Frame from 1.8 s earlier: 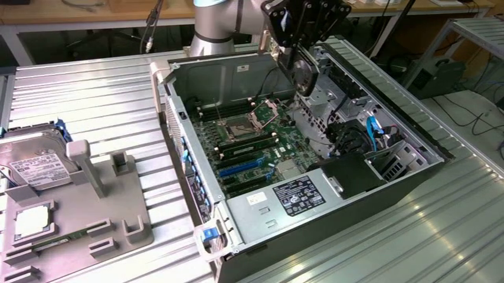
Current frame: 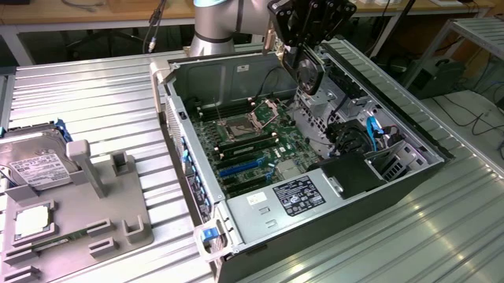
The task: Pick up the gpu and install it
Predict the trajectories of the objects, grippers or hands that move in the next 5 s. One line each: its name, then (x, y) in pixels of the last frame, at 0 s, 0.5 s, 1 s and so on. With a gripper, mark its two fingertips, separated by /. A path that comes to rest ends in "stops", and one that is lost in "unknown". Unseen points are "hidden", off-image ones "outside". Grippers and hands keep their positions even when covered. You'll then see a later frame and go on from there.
graphics card with black fan: (297, 62) (296, 62) (295, 62) (294, 61) (291, 60) (289, 58) (287, 57) stops

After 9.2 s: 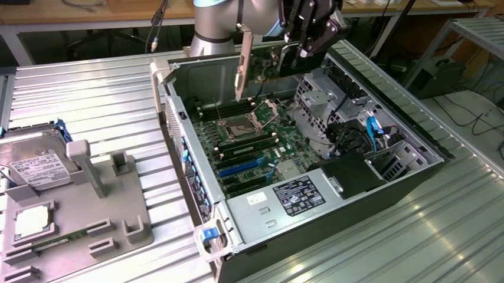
graphics card with black fan: (284, 61) (284, 61) (284, 61) (283, 61) (283, 61) (283, 61) (282, 62) (282, 62) (282, 62) (281, 66) (280, 72)
gripper: (289, 57)/(296, 64) (289, 57)/(296, 64) (289, 57)/(296, 64) (289, 57)/(296, 64) (289, 58)/(296, 65) (289, 58)/(296, 65) (289, 59)/(295, 66) (289, 59)/(295, 66) (289, 59)/(295, 66) (290, 63)/(296, 70) (288, 69)/(294, 76)

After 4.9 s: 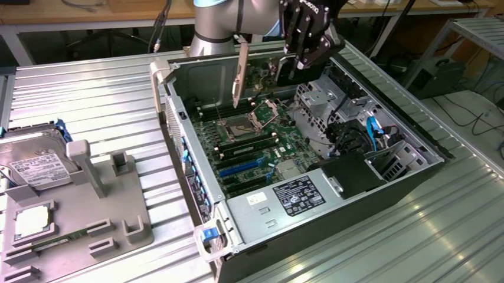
graphics card with black fan: (280, 71) (279, 76) (278, 81) (277, 82) (277, 82) (275, 85) (272, 88) (270, 92) (267, 95) (265, 99) (263, 104)
gripper: (288, 68)/(294, 75) (287, 73)/(293, 80) (285, 77)/(291, 84) (285, 78)/(290, 85) (285, 78)/(290, 85) (283, 81)/(288, 88) (280, 85)/(285, 93) (279, 88)/(284, 95) (276, 89)/(281, 96) (273, 92)/(278, 99) (272, 95)/(277, 102)

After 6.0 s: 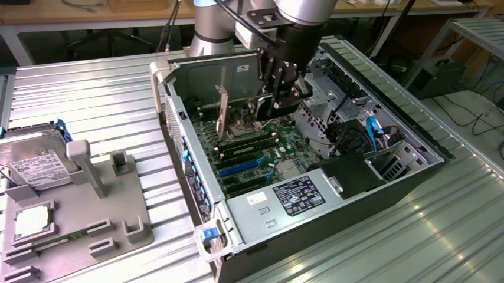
graphics card with black fan: (259, 115) (258, 118) (257, 121) (256, 124) (254, 127) (251, 130) (249, 134) (247, 138) (245, 142) (244, 147) (242, 151)
gripper: (267, 104)/(272, 111) (266, 107)/(271, 114) (266, 111)/(271, 118) (265, 115)/(270, 122) (265, 119)/(270, 127) (261, 123)/(266, 131) (258, 127)/(262, 134) (257, 130)/(261, 138) (255, 135)/(260, 142) (252, 141)/(256, 148) (251, 144)/(255, 151)

